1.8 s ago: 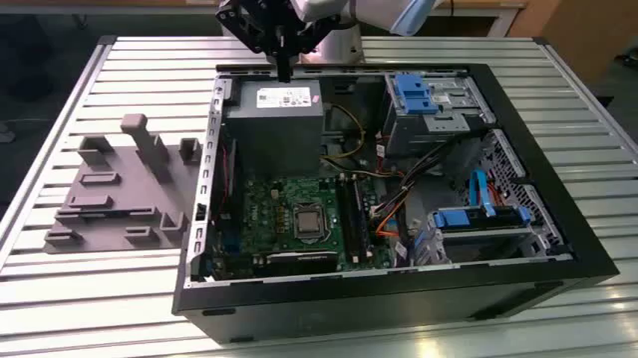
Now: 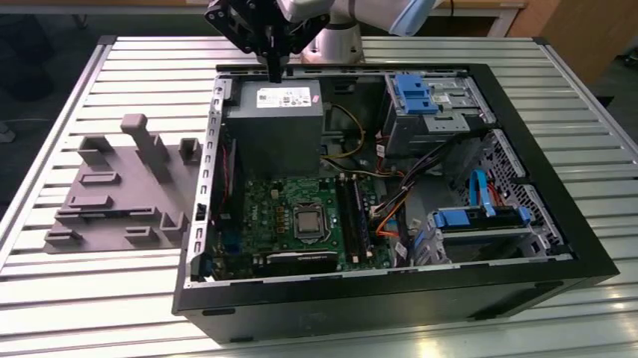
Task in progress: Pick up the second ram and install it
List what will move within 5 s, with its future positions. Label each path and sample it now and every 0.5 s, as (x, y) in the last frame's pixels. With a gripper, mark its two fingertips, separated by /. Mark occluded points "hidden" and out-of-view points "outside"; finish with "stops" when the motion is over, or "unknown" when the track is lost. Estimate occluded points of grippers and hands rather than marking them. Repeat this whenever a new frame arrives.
gripper: (280, 83)/(280, 83) (275, 84)/(275, 84) (273, 84)/(272, 84) (271, 84)/(271, 84) (269, 84)/(269, 84) (268, 84)/(268, 84) stops

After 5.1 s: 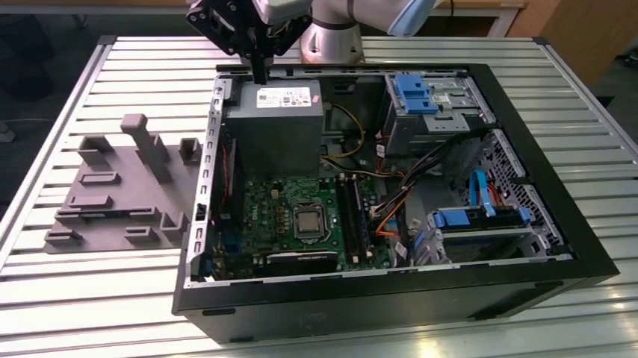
gripper: (263, 85)/(263, 85) (262, 85)/(262, 85) (261, 85)/(261, 85) (260, 85)/(260, 85) (249, 86)/(248, 86) (249, 86)/(248, 86) (248, 86)/(248, 86) (244, 86)/(243, 86) (241, 86)/(240, 86) (237, 86)/(236, 86) (232, 86)/(231, 86)

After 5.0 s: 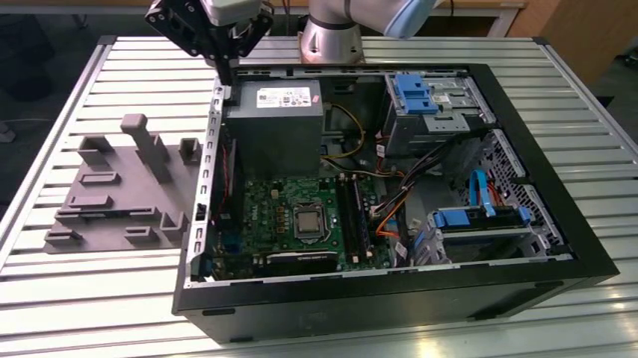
gripper: (232, 86)/(231, 86) (229, 86)/(228, 86) (228, 86)/(228, 86) (225, 87)/(225, 87) (222, 87)/(221, 87) (219, 87)/(218, 87) stops

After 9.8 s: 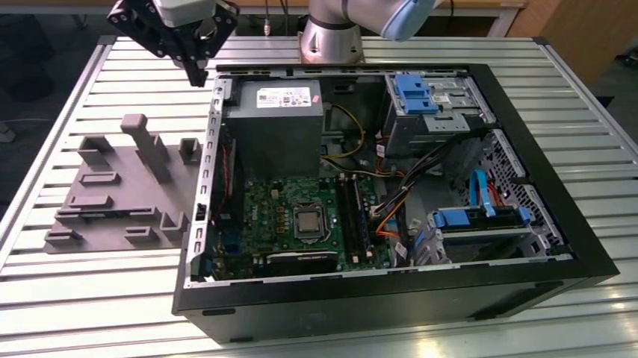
gripper: (202, 88)/(202, 88) (201, 88)/(200, 88) (200, 88)/(199, 88) (198, 88)/(198, 88) (197, 88)/(196, 88) (196, 88)/(195, 88) (194, 88)/(194, 88) (193, 88)/(192, 88) (191, 88)/(190, 88) stops

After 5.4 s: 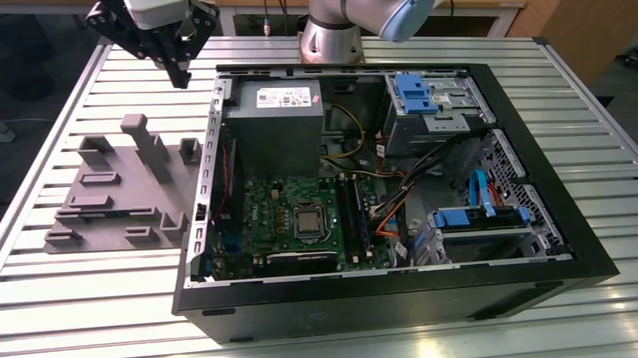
gripper: (185, 89)/(185, 89) (184, 89)/(183, 89) (183, 89)/(182, 89) (181, 89)/(181, 89) (180, 89)/(179, 89) (178, 89)/(177, 89) (175, 90)/(175, 90) (172, 90)/(172, 90) (169, 91)/(168, 91) stops

